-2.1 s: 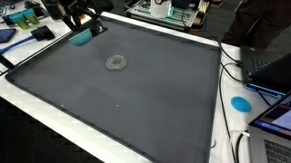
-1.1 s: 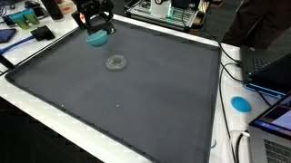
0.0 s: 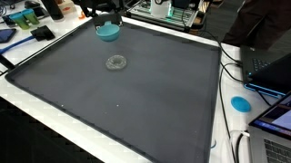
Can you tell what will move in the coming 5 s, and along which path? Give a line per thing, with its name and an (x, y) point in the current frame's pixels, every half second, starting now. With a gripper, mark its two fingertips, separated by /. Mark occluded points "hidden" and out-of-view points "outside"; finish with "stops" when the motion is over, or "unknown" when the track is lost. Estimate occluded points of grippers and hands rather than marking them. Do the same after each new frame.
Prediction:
teal measuring scoop: (108, 32) (111, 20) (110, 5) (111, 5) (115, 20) (119, 34) (121, 45) (119, 50) (118, 54) stops
gripper: (103, 26)/(116, 23) (103, 13)/(118, 11) outside outside (101, 16)/(113, 13) (103, 27)/(113, 23) (104, 36)/(114, 31) (101, 41)/(110, 36) (101, 44)/(110, 39) stops

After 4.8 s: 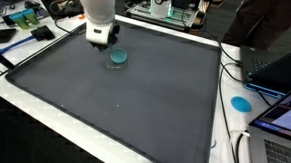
teal measuring scoop: (118, 55) (118, 55) (118, 55) (118, 56) (118, 56) (118, 56) (118, 56) (118, 55) (116, 53) (119, 49) (129, 49)
gripper: (100, 44)/(109, 39) (101, 45)/(109, 39) (100, 45)/(109, 40) (100, 45)/(109, 40) (100, 45)/(109, 40) (100, 45)/(109, 40) (100, 45)/(109, 40) (100, 45)/(109, 40) (98, 44)/(107, 38) (97, 38)/(108, 32) (107, 36)/(120, 32)

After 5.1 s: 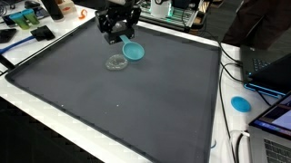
teal measuring scoop: (132, 50) (139, 58) (140, 67) (138, 70) (136, 73) (133, 74) (127, 77) (119, 77) (109, 75) (98, 71) (84, 64)
gripper: (111, 36)/(124, 33) (120, 40)/(133, 39) (123, 48)/(136, 47) (123, 51)/(136, 51) (123, 52)/(136, 52) (120, 53)/(134, 53) (115, 54)/(129, 54) (108, 53)/(124, 54) (102, 53)/(118, 53) (94, 51)/(110, 50) (85, 48)/(100, 45)

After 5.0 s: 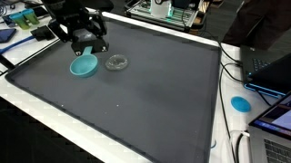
teal measuring scoop: (84, 64) (76, 58) (77, 52) (78, 44) (81, 36) (87, 31) (93, 27) (100, 26) (107, 26) (112, 26) (119, 30)
gripper: (85, 48)/(100, 45) (80, 46)/(93, 42) (81, 46)/(93, 39) (82, 42)/(93, 35) (83, 39)/(94, 32) (88, 38)/(99, 30) (93, 37)/(103, 30) (99, 37)/(109, 30) (103, 36)/(113, 30) (108, 36)/(118, 30) (114, 38)/(123, 32)

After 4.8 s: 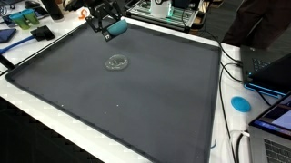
teal measuring scoop: (117, 28) (122, 32) (121, 36) (120, 39) (118, 37) (116, 28) (115, 21) (114, 16) (115, 21) (117, 33) (115, 43)
gripper: (112, 38)/(121, 31) (116, 39)/(126, 33) (118, 42)/(129, 37) (116, 41)/(127, 37) (111, 33)/(123, 31) (107, 19)/(119, 17) (101, 7)/(115, 5) (99, 3)/(113, 1) (99, 8)/(111, 5) (101, 21)/(111, 17) (100, 31)/(109, 26)

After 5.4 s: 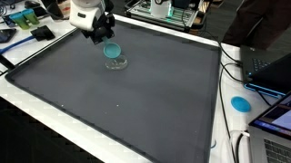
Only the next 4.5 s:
teal measuring scoop: (111, 49) (110, 52) (110, 54) (109, 55) stops
gripper: (96, 37)/(106, 32) (95, 42)/(105, 38) (95, 41)/(105, 36) (95, 42)/(105, 37) (95, 43)/(105, 38) (95, 43)/(105, 39) stops

